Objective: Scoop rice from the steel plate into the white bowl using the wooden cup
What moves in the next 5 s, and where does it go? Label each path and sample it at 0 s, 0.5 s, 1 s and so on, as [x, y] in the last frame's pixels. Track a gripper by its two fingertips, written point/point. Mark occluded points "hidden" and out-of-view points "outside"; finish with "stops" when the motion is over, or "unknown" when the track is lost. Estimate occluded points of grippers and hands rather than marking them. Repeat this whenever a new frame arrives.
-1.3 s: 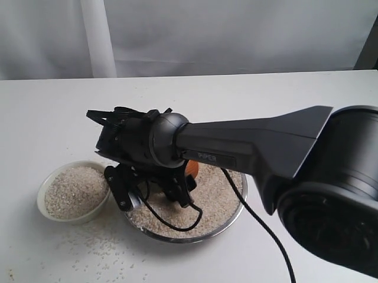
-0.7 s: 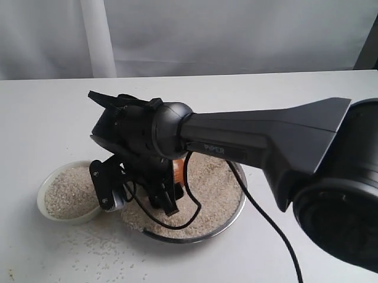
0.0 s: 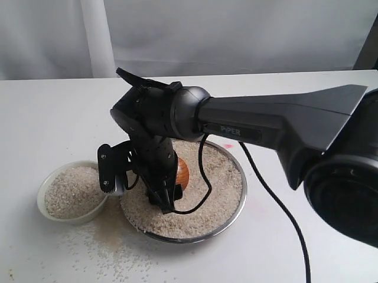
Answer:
brown wooden cup: [165, 174] [162, 167] [158, 161] [148, 150] [109, 124] [101, 134] [94, 142] [90, 140] [92, 144] [77, 140] [75, 134]
robot's right gripper: [167, 202]/[159, 167] [166, 198]/[161, 163] [160, 180]/[156, 144] [148, 184]/[143, 147] [111, 150]/[96, 110] [110, 154]/[87, 121] [106, 157]/[77, 128] [103, 152]/[71, 125] [110, 153]/[74, 131] [97, 145]/[56, 127] [92, 134]/[48, 118]

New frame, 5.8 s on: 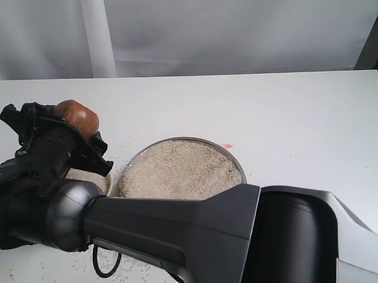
brown wooden cup: [72, 125] [103, 101] [133, 77] [231, 69] [301, 83] [307, 116] [304, 150] [305, 160] stops
robot's right gripper: [93, 132]/[53, 108] [87, 127]/[84, 81] [109, 106]/[135, 63] [213, 84]/[250, 57] [277, 89]/[315, 79] [277, 120]/[312, 111] [275, 153]/[309, 145] [277, 163]/[310, 156] [268, 161]/[313, 150] [268, 160]/[313, 149] [276, 109]/[327, 94]

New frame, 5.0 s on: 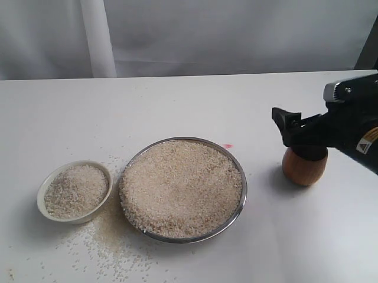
robot's right gripper: [275, 111]/[326, 97] [281, 110]/[335, 92] [283, 100]/[338, 87] [309, 94]/[310, 94] [309, 94]/[309, 94] [357, 101]/[357, 101] outside outside outside stops

